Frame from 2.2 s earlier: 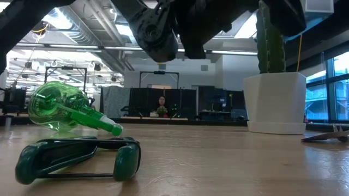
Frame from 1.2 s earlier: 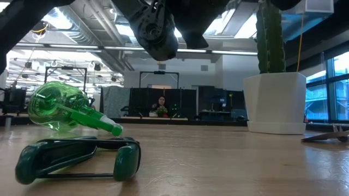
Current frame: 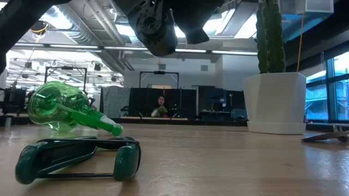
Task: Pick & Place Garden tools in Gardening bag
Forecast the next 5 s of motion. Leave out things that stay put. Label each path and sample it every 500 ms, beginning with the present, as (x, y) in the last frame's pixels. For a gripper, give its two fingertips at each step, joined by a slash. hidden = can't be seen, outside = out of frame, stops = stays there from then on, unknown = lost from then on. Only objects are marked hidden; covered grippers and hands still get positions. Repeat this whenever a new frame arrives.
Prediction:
robot's left gripper: outside outside outside outside outside outside outside outside outside (250, 0)/outside outside

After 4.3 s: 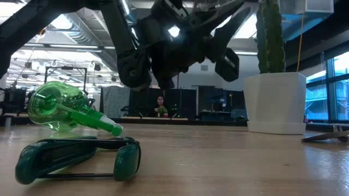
robot's left gripper: (249, 8)/(244, 2) outside outside (252, 4)/outside (250, 9)/(246, 5) (250, 8)/(247, 3) (251, 5)/(247, 1) (250, 4)/outside (251, 1)/outside stops

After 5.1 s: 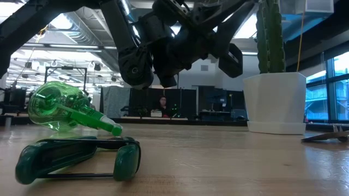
robot's left gripper: (253, 1)/outside outside (334, 37)/(334, 36) (347, 14)/(347, 14) outside (338, 37)/(338, 37) (344, 27)/(346, 18) outside outside outside outside

